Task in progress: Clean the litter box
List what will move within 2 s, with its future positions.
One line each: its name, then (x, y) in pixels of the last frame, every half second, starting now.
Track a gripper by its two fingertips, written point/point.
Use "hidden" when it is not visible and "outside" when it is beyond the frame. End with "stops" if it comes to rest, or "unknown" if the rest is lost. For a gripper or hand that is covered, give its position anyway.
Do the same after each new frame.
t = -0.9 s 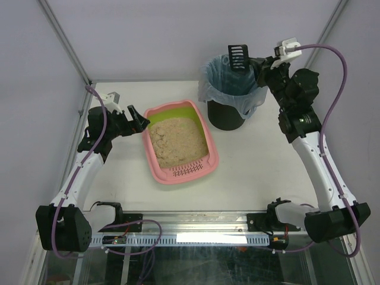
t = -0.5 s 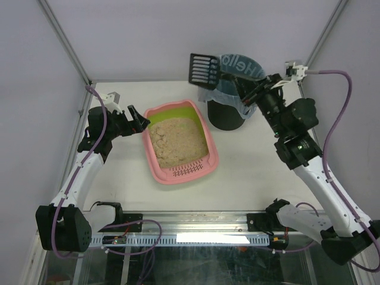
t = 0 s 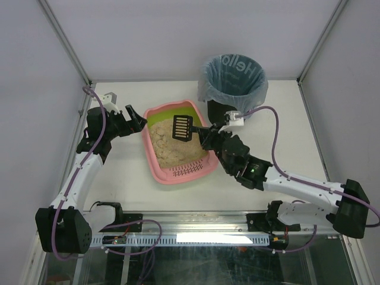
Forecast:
black slotted litter scoop: (186, 129) (186, 141) (186, 145) (188, 148) (189, 148)
robot's left gripper: (129, 124)/(146, 120) (129, 124)/(146, 120) (129, 124)/(146, 120) (136, 124)/(154, 122) (126, 124)/(147, 125)
robot's right gripper: (199, 127)/(201, 127) (192, 137)/(195, 137) (195, 139)/(207, 140) (212, 140)/(232, 137) (238, 131)/(259, 133)

